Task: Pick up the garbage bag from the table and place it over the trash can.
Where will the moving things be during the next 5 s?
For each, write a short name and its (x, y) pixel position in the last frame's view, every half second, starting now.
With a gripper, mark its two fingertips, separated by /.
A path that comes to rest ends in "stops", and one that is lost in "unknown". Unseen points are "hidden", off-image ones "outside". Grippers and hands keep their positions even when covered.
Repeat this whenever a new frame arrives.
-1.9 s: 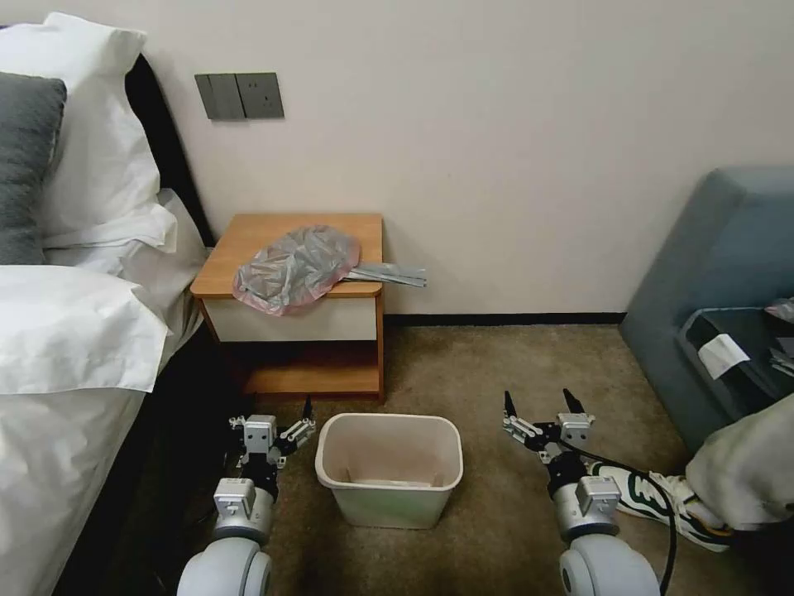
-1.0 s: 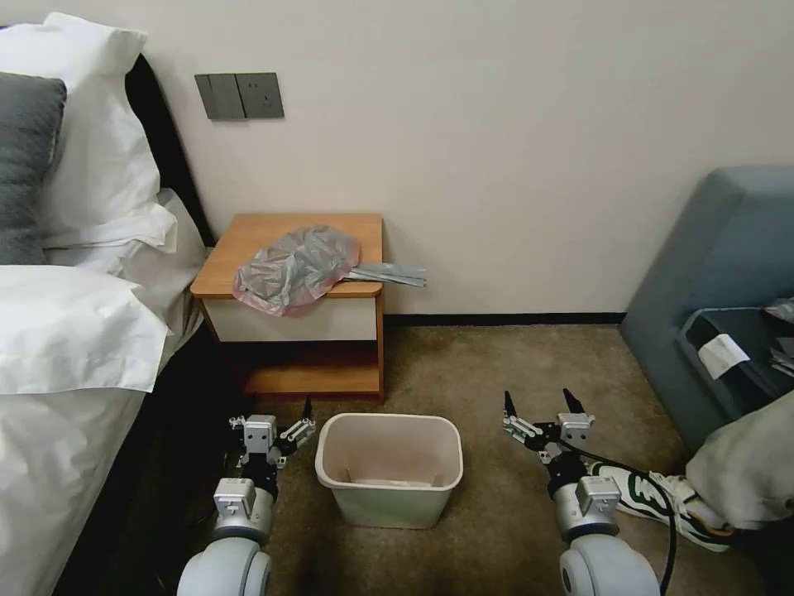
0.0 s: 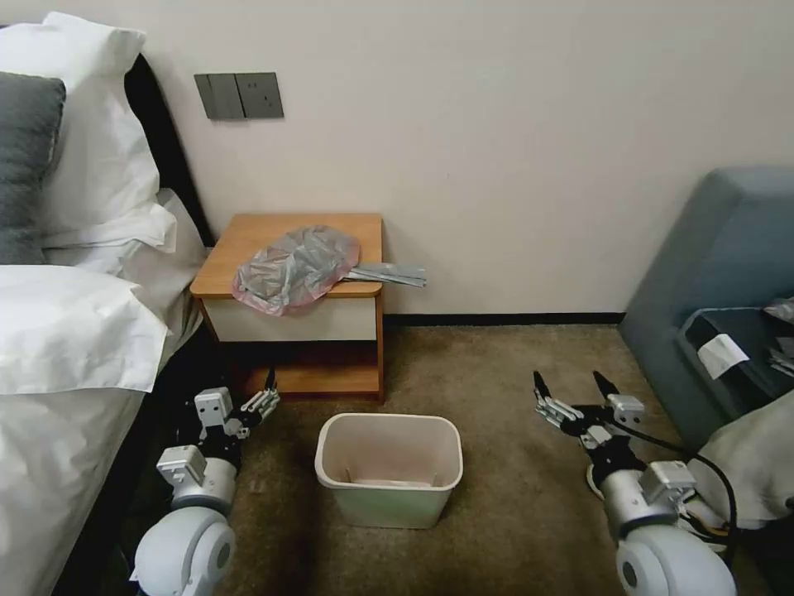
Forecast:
gray garbage bag with pink rim: (309, 268) (309, 268) (309, 268) (309, 268) (309, 268) (309, 268) (311, 268) (311, 275) (321, 326) (335, 386) (322, 422)
robot's left gripper: (221, 371)/(273, 363) (218, 381)/(271, 372) (231, 386)/(281, 376) (227, 393)/(276, 381) (217, 404)/(268, 391) (210, 410)/(262, 395) (207, 407)/(259, 392) (194, 401)/(247, 384) (181, 390)/(235, 371) stops
robot's right gripper: (596, 379)/(537, 379) (534, 343)/(494, 334) (465, 315)/(439, 295) (427, 292)/(405, 268) (409, 286)/(387, 262) (402, 274)/(390, 260) (400, 263)/(399, 263) (399, 262)/(399, 262) (402, 301)/(402, 301) (402, 395)/(402, 395) (388, 412)/(388, 412)

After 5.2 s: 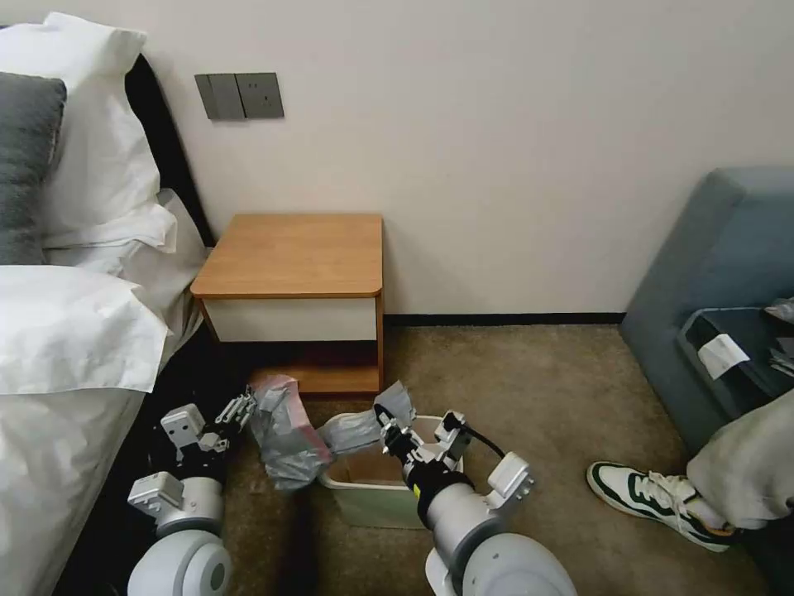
gray garbage bag with pink rim: (314, 433) (324, 430) (319, 445) (319, 448) (321, 450) (321, 451) (326, 450) (328, 450) (335, 450) (347, 449) (350, 449)
robot's left gripper: (191, 389)/(243, 370) (195, 391)/(247, 372) (202, 393)/(253, 375) (204, 392)/(255, 375) (256, 393)/(305, 379) (243, 415)/(299, 419) (277, 432)/(330, 438) (282, 426)/(333, 419) (259, 446)/(312, 435) (287, 448)/(338, 443) (289, 439)/(336, 439)
robot's right gripper: (376, 412)/(376, 412) (414, 430)/(414, 430) (414, 442)/(408, 436) (463, 454)/(425, 434) (542, 423)/(490, 394) (569, 421)/(518, 387) (576, 415)/(524, 381) (574, 413)/(521, 379) (560, 406)/(507, 376) stops

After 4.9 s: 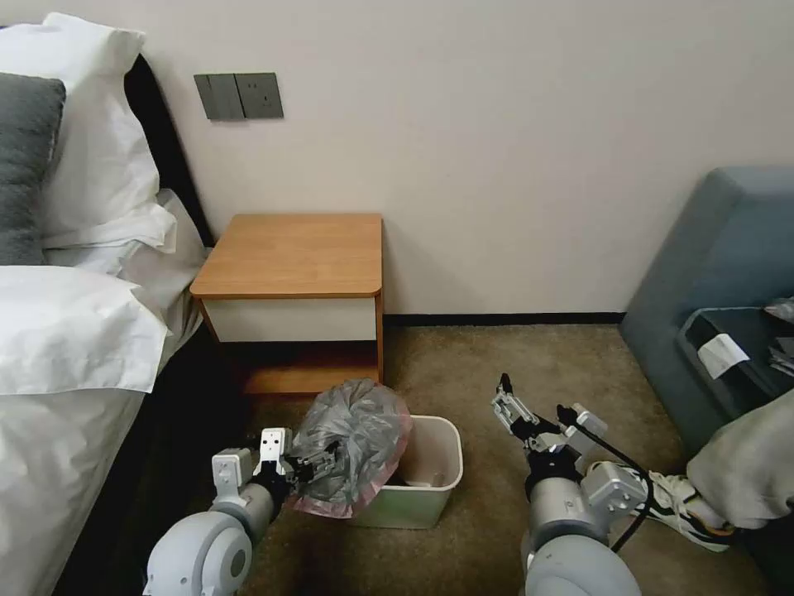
gray garbage bag with pink rim: (350, 448) (350, 452) (350, 455) (336, 429) (318, 395) (326, 391) (334, 387) (339, 390) (341, 390) (343, 387) (346, 378)
pale green trash can: (388, 469) (386, 473) (384, 477) (371, 447) (355, 407) (363, 408) (370, 408) (375, 412) (378, 412) (376, 411) (369, 408)
robot's left gripper: (289, 441)/(337, 439) (315, 447)/(346, 449) (320, 446)/(327, 446) (311, 439)/(314, 438) (279, 385)/(283, 385) (292, 376)/(295, 376) (300, 372)/(303, 372) (303, 376)/(306, 376) (305, 376)/(308, 376) (301, 375)/(305, 375) (294, 376)/(297, 377)
robot's right gripper: (557, 407)/(503, 376) (556, 412)/(502, 382) (556, 409)/(502, 379) (549, 401)/(494, 373) (443, 354)/(392, 359) (398, 392)/(355, 395) (401, 389)/(360, 389) (384, 377)/(344, 378) (368, 376)/(342, 378) (359, 372)/(355, 372) (368, 361)/(368, 361)

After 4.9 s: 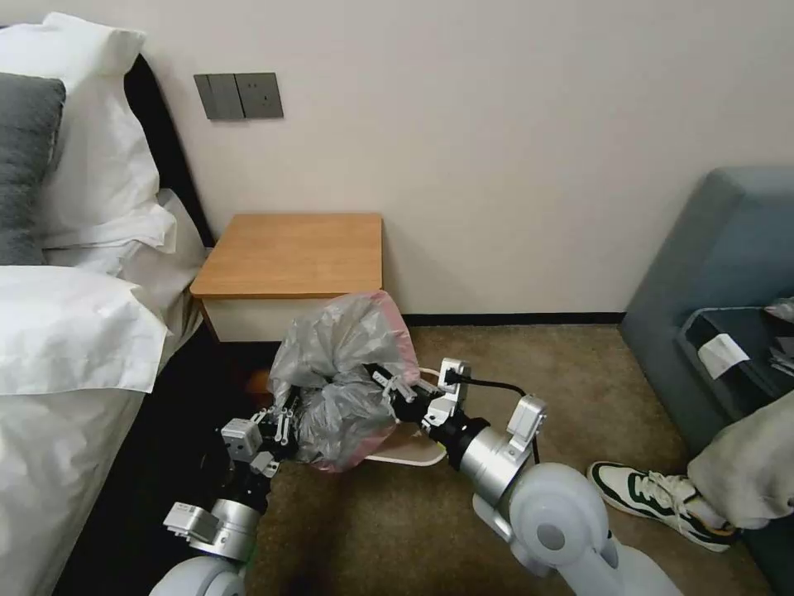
gray garbage bag with pink rim: (344, 380) (355, 371) (373, 374) (364, 374) (357, 374) (355, 373) (347, 364) (350, 366) stops
pale green trash can: (370, 408) (368, 408) (371, 405) (359, 390) (353, 380) (354, 381) (347, 371) (351, 374) stops
robot's left gripper: (296, 375)/(299, 375) (289, 374)/(293, 374) (289, 369)/(292, 370) (274, 359)/(277, 358) (267, 357)/(270, 356) (273, 362)/(276, 361) (264, 360)/(267, 359) (268, 364)/(270, 363) stops
robot's right gripper: (362, 367)/(362, 367) (394, 348)/(394, 348) (432, 342)/(432, 342) (442, 354)/(436, 355) (471, 358)/(443, 357) (487, 355)/(446, 356) (481, 391)/(445, 389) (432, 415)/(399, 416) (448, 395)/(417, 396) (451, 377)/(427, 370) (442, 365)/(423, 355)

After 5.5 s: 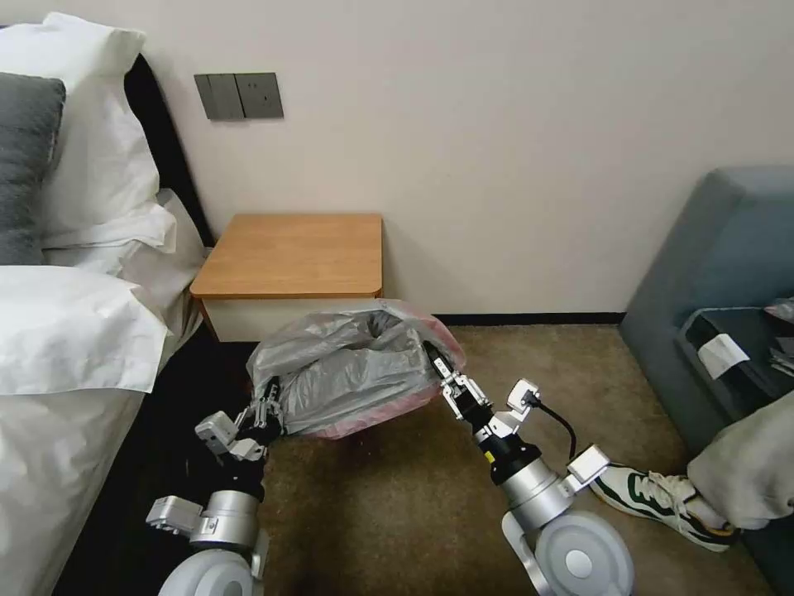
gray garbage bag with pink rim: (354, 369) (360, 365) (361, 365) (359, 366) (361, 367) (365, 368) (370, 371) (365, 392) (373, 379) (370, 377) (366, 385)
pale green trash can: (355, 376) (360, 374) (362, 373) (361, 372) (362, 370) (365, 369) (366, 372) (357, 394) (368, 379) (362, 377) (360, 385)
robot's right gripper: (433, 353)/(426, 348) (435, 338)/(435, 338) (445, 348)/(445, 348) (445, 368)/(445, 368) (460, 365)/(460, 365) (470, 373)/(470, 373) (490, 374)/(479, 377) (514, 395)/(475, 417) (537, 386)/(486, 391) (518, 398)/(478, 385) (490, 405)/(458, 386)

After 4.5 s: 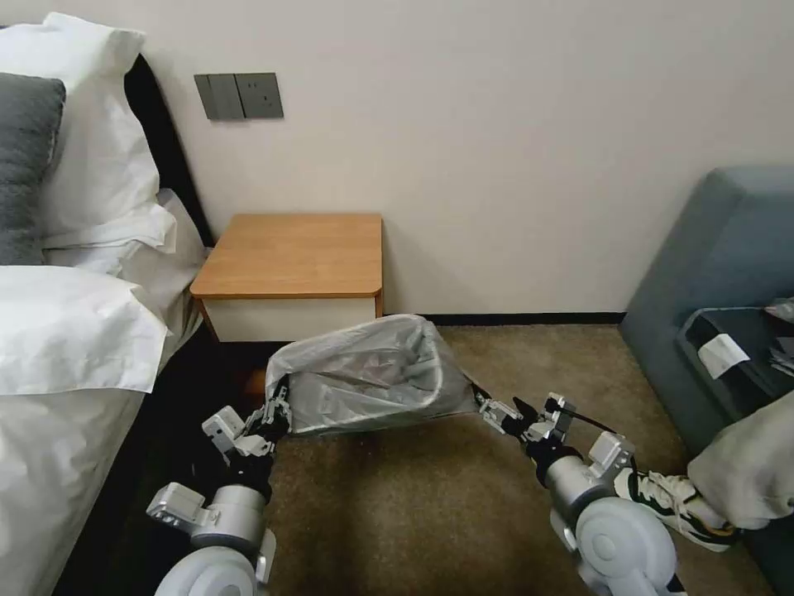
gray garbage bag with pink rim: (370, 377) (366, 385) (361, 392) (357, 400) (362, 400) (367, 401) (374, 406) (382, 426) (388, 446) (390, 460) (393, 463)
pale green trash can: (362, 377) (360, 385) (358, 393) (356, 401) (361, 402) (366, 402) (372, 407) (377, 427) (381, 448) (385, 462) (388, 465)
robot's left gripper: (279, 373)/(281, 371) (274, 380)/(276, 378) (276, 384)/(278, 383) (286, 372)/(289, 371) (295, 367)/(298, 367) (297, 373)/(301, 373) (299, 373)/(303, 373) (296, 397)/(299, 397) (314, 422)/(317, 422) (320, 440)/(323, 439) (313, 447)/(336, 441)
robot's right gripper: (518, 398)/(478, 385) (490, 405)/(458, 386) (495, 351)/(452, 355) (425, 339)/(403, 365) (383, 379)/(383, 379) (355, 390)/(355, 391) (349, 399)/(349, 399) (378, 357)/(377, 358) (465, 304)/(446, 311) (488, 314)/(444, 324) (486, 314)/(439, 325)

